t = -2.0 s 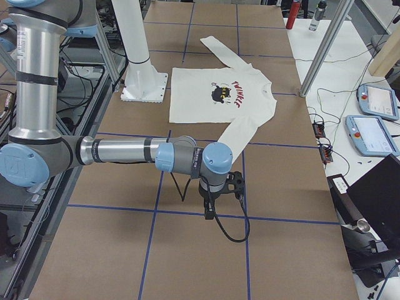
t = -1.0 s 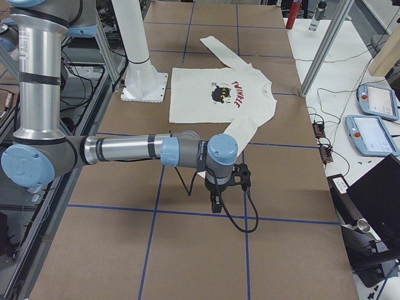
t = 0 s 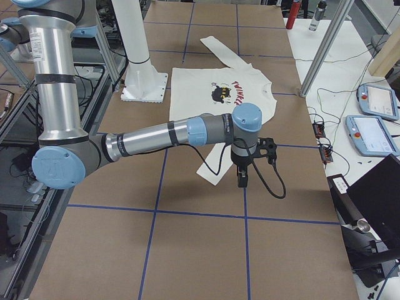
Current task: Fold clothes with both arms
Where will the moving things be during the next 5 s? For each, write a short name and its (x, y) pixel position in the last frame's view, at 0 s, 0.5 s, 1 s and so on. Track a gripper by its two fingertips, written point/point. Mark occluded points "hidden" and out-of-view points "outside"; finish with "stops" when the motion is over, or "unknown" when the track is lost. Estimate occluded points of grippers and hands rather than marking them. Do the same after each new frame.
robot's right gripper: (239, 164)/(241, 185) (248, 156)/(252, 177) (247, 148)/(252, 167) (233, 153)/(234, 170) (216, 168)/(216, 179) (215, 174)/(215, 185) stops

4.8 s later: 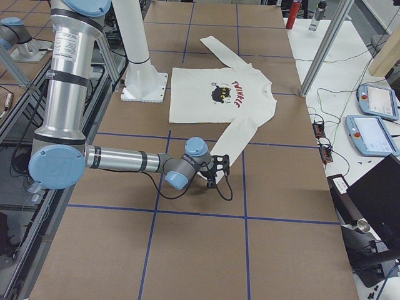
robot's right gripper: (216, 176)/(216, 186) (216, 178)/(216, 186) (216, 179)/(216, 185) (218, 176)/(218, 176) (221, 153)/(221, 153) (239, 117)/(239, 117) (258, 84)/(258, 84) (256, 63)/(256, 63) (243, 59)/(243, 59) (240, 51)/(240, 52) (243, 42)/(242, 49)

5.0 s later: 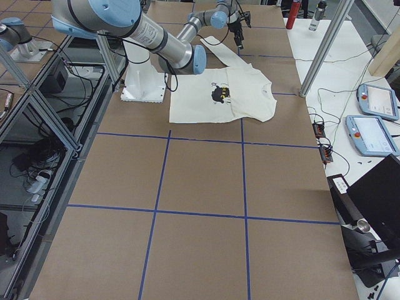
robot's left gripper: outside outside (231, 11)/(225, 15) (219, 25)/(213, 29) (210, 33)/(203, 37) (207, 38)/(200, 42) (206, 39)/(201, 42) (204, 41)/(204, 41) (212, 40)/(212, 40) (234, 43)/(234, 43) (248, 48)/(248, 49)
robot's right gripper: (243, 41)/(243, 49) (260, 45)/(260, 55) (267, 74)/(272, 86) (262, 106)/(269, 120) (255, 115)/(262, 129) (251, 116)/(258, 130) (251, 116)/(258, 130) (251, 116)/(258, 131) (250, 119)/(257, 133) (252, 128)/(261, 143) (255, 136)/(264, 152)

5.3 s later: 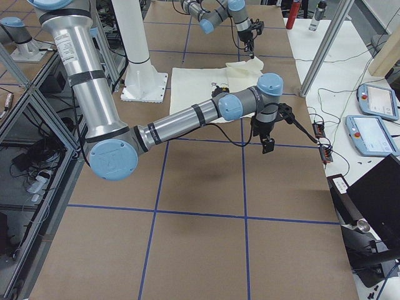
robot's left gripper: (253, 59)/(253, 59) (247, 82)/(247, 83) (241, 94)/(241, 94) (235, 99)/(235, 100) (237, 96)/(234, 100) (245, 75)/(239, 81) (246, 48)/(239, 55) (241, 37)/(235, 44) stops
robot's right gripper: (256, 136)/(265, 152) (256, 137)/(265, 153) (256, 137)/(265, 153) (256, 137)/(265, 153) (256, 134)/(266, 150) (257, 117)/(266, 132) (253, 99)/(259, 111) (244, 85)/(248, 95) (240, 83)/(243, 89) (239, 93)/(244, 97) (239, 100)/(244, 103)

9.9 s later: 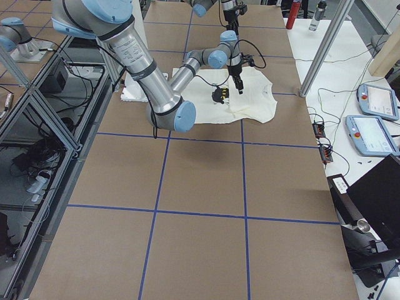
robot's left gripper: (237, 36)/(233, 42) (225, 40)/(223, 44) (205, 46)/(205, 49) (185, 58)/(187, 60) (178, 63)/(179, 67) (176, 66)/(178, 69) (175, 67)/(177, 71) stops
robot's right gripper: (238, 89)/(241, 94) (222, 79)/(223, 91) (204, 79)/(200, 93) (193, 85)/(187, 99) stops

